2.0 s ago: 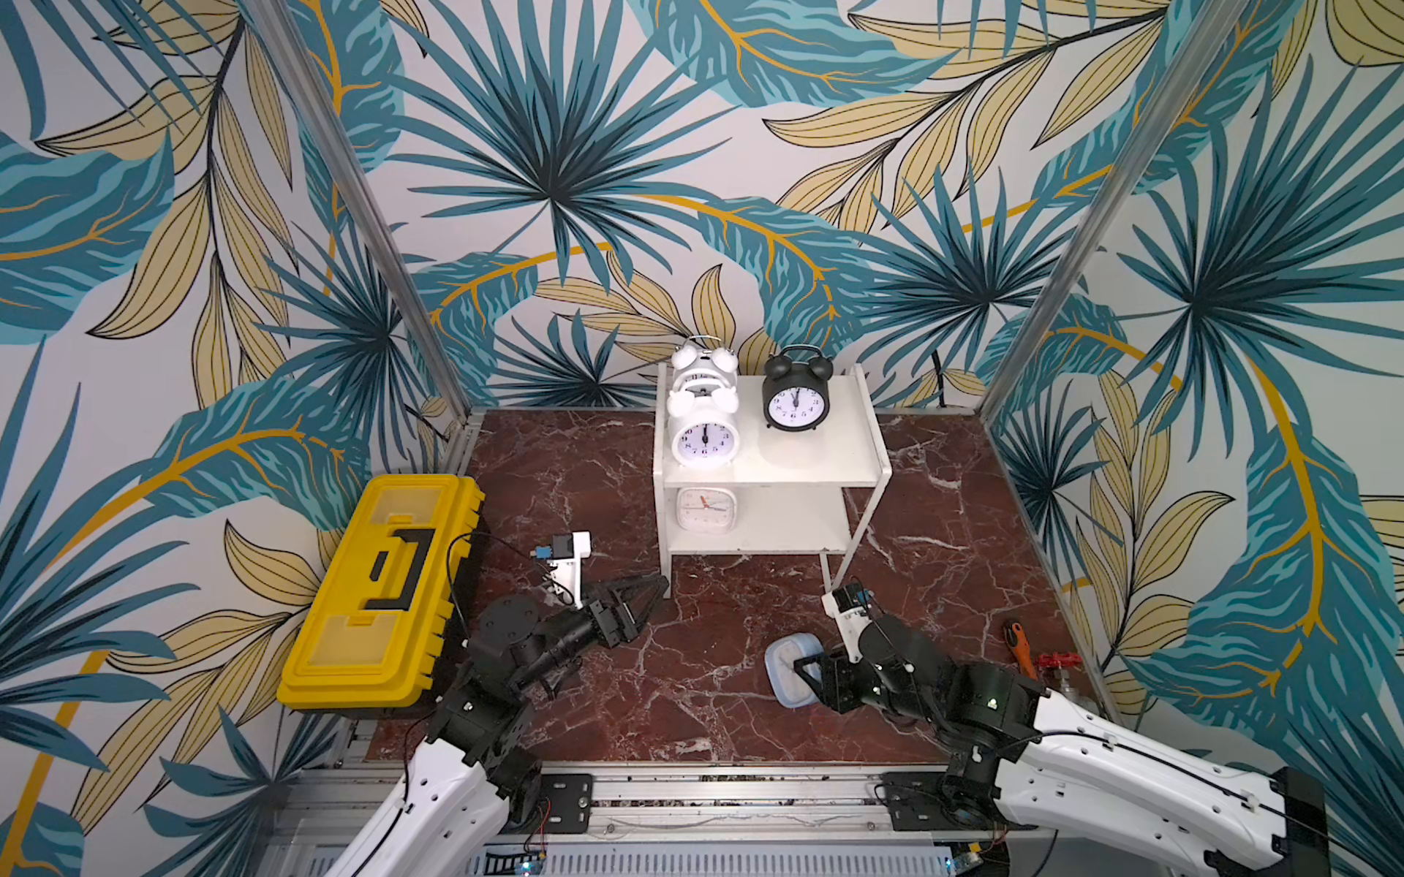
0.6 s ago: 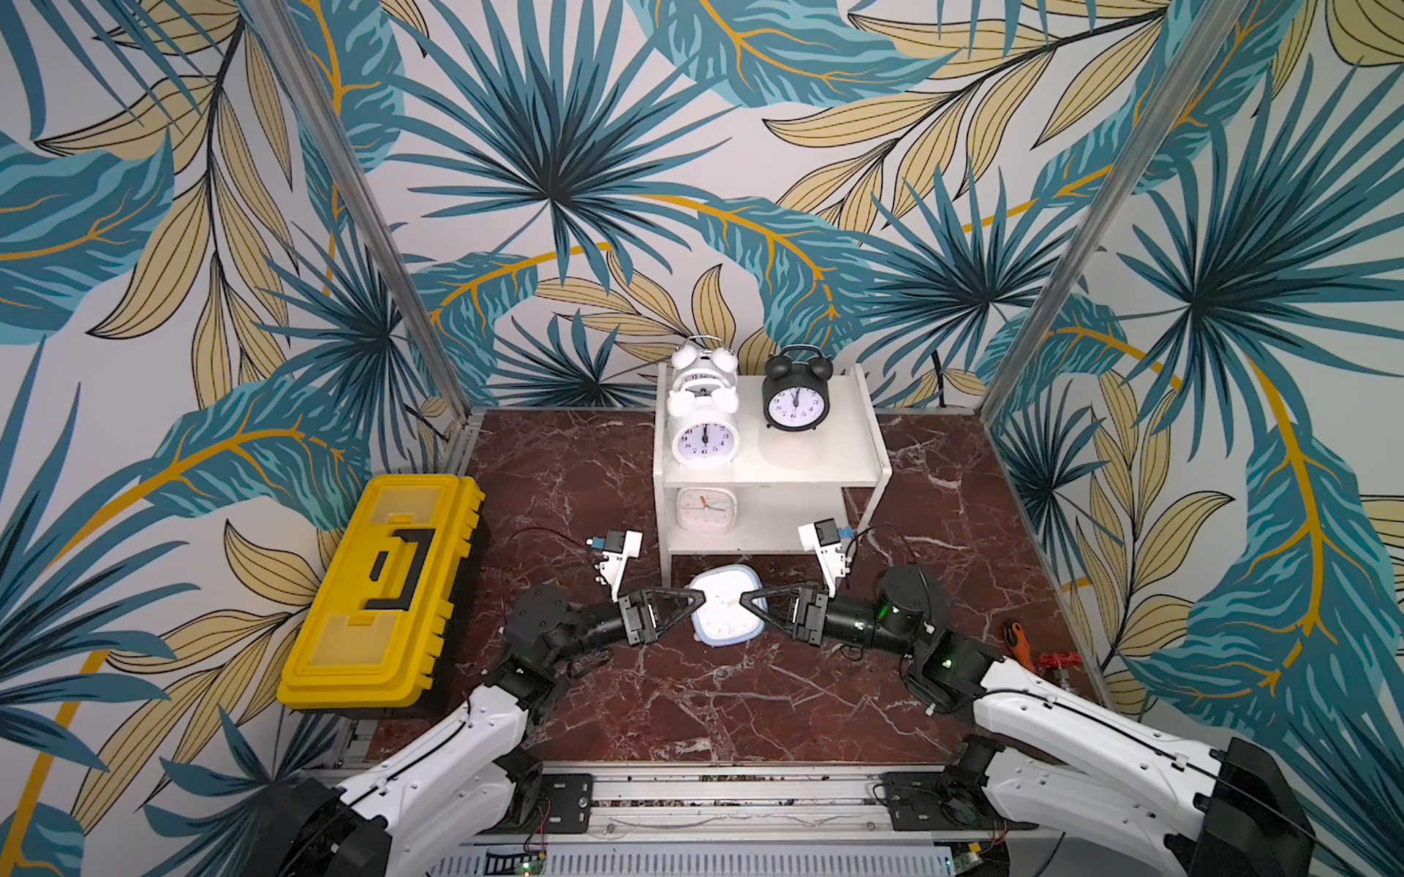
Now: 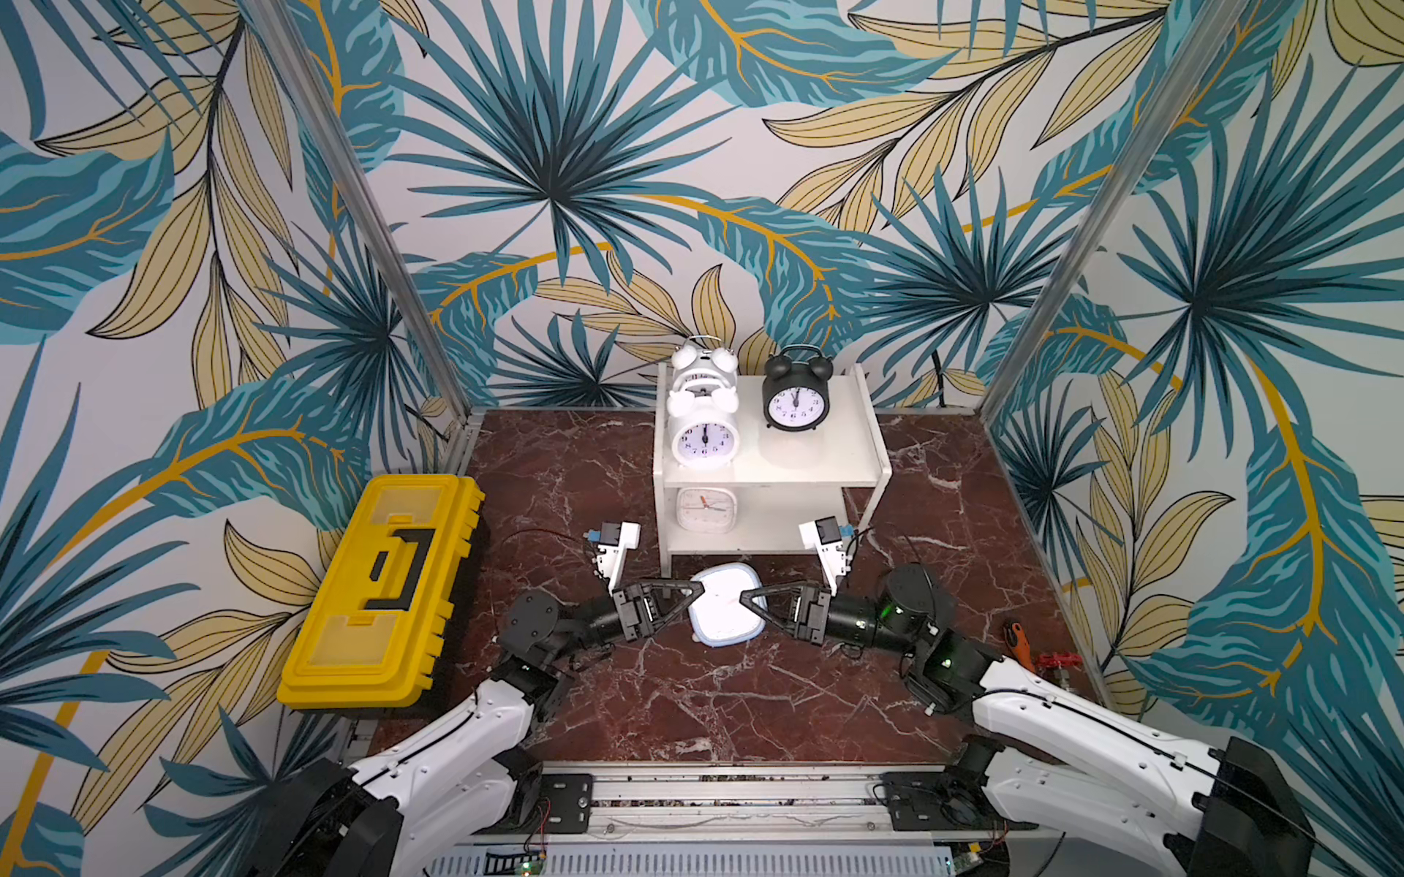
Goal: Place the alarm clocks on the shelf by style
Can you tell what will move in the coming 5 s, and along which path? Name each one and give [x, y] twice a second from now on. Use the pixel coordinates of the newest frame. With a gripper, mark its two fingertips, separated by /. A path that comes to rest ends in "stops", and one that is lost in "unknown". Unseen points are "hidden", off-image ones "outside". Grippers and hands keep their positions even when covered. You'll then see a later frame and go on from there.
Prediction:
light blue square alarm clock: [726, 605] [724, 590] [720, 574] [722, 577] [731, 594] [723, 600] [722, 601] [722, 602] [722, 603] [720, 599] [709, 568]
left gripper: [704, 588]/[695, 585] [700, 574]/[691, 572] [691, 566]/[684, 563] [693, 568]/[687, 568] [715, 592]/[704, 592] [715, 601]/[704, 599] [706, 591]/[697, 588] [699, 575]/[692, 577] [704, 583]/[695, 583] [698, 577]/[689, 577] [684, 555]/[676, 553]

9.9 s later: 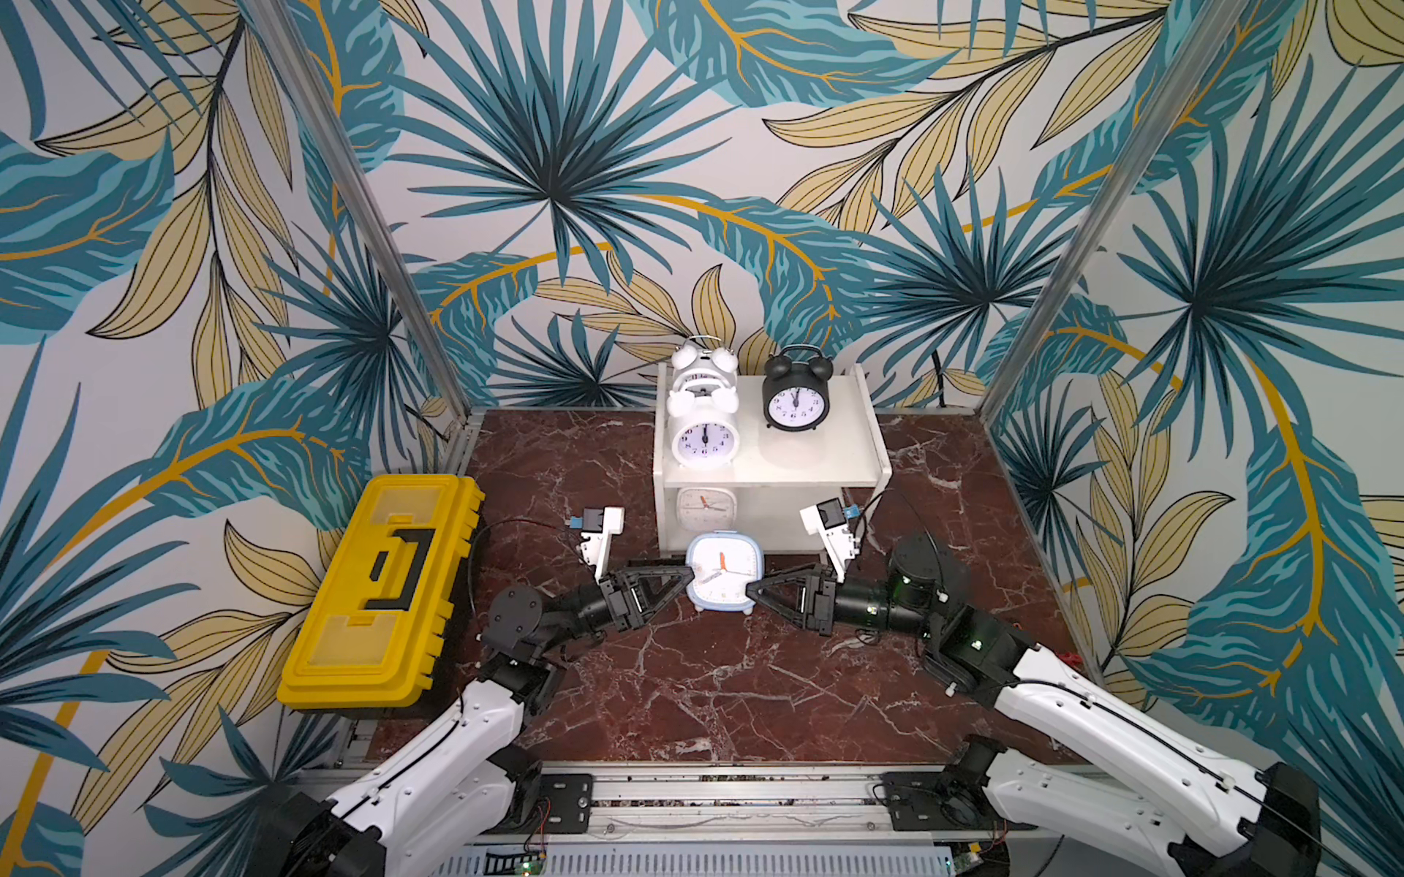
light blue square alarm clock: [724, 572] [761, 563] [798, 554] [810, 541] [793, 526] [783, 517] stops
left gripper: [693, 572]/[684, 570] [692, 578]/[682, 576] [690, 584]/[679, 582] [686, 587]/[678, 583] [685, 586]/[676, 582] [684, 585]/[676, 581] [684, 585]/[675, 581] [680, 585]/[671, 581] [680, 586]/[671, 581] [679, 587]/[670, 582] [659, 557]/[647, 558]
right gripper: [746, 588]/[755, 588] [777, 583]/[786, 582] [808, 577]/[817, 576] [812, 566]/[824, 564] [793, 548]/[808, 546] [780, 537]/[799, 535] [779, 540]/[806, 535] [784, 540]/[813, 534] [801, 535]/[831, 531] [821, 538]/[853, 535] [867, 529]/[898, 525]

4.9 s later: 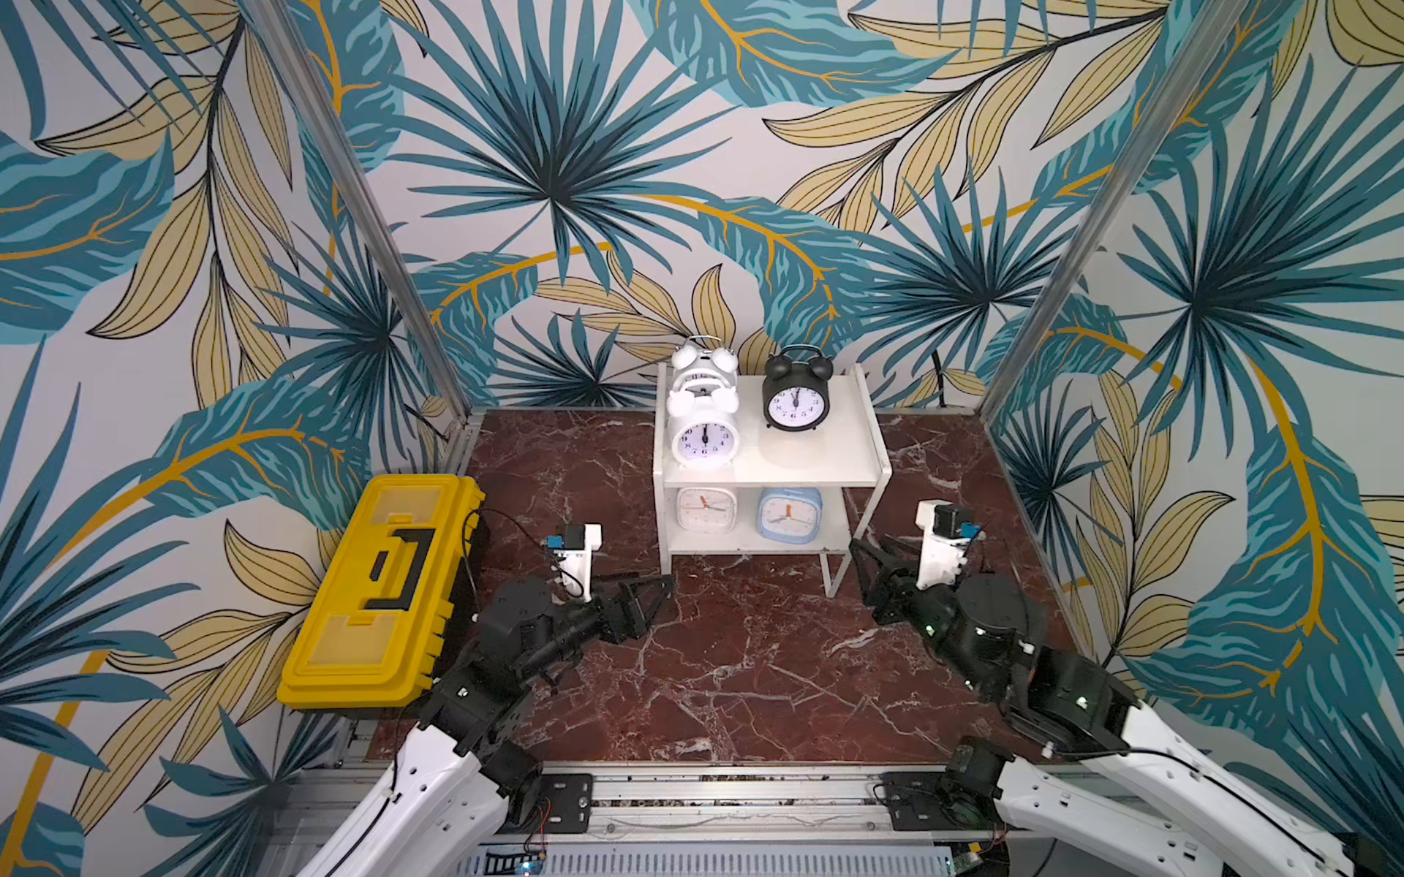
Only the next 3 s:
left gripper: [676, 579]/[665, 577] [593, 472]/[578, 481] [551, 451]/[532, 460] [541, 485]/[521, 490] [555, 517]/[535, 526] [563, 514]/[540, 523] [571, 511]/[543, 518]
right gripper: [851, 542]/[884, 537] [930, 481]/[955, 476] [965, 490]/[986, 484] [961, 536]/[982, 525] [928, 556]/[948, 546] [895, 537]/[916, 535] [888, 535]/[910, 535]

